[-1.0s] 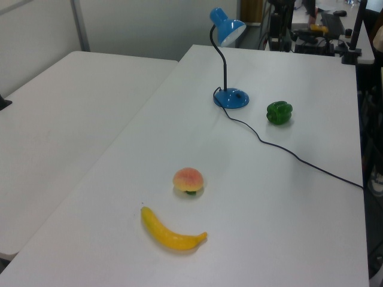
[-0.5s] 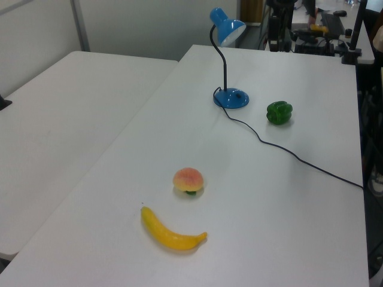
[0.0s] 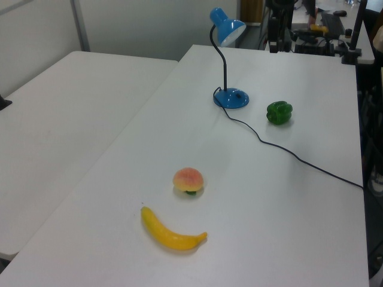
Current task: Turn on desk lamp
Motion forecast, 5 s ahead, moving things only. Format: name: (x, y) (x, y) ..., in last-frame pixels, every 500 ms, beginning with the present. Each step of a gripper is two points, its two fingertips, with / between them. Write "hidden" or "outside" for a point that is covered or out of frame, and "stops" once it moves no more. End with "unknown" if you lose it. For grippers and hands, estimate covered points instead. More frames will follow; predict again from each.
gripper: (280, 39)/(274, 52) (280, 42)/(274, 54) (277, 51)/(276, 51) (273, 60)/(273, 61) (266, 78)/(265, 78) (259, 92)/(259, 93) (249, 95)/(249, 96) (242, 93)/(241, 93) (238, 93)/(238, 93) stops

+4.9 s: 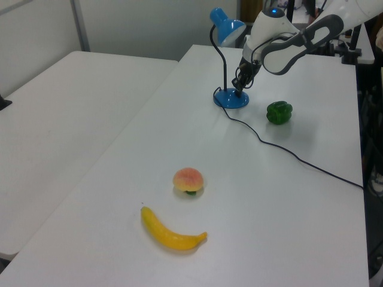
gripper: (238, 94)/(237, 94) (238, 93)/(237, 94) (235, 92)/(235, 92) (235, 92)/(235, 92) (236, 92)/(236, 92) (237, 91)/(237, 91) (237, 92)/(237, 92) (237, 92)/(237, 92) (236, 92)/(236, 92) (243, 94)/(243, 94) (245, 89)/(245, 89)

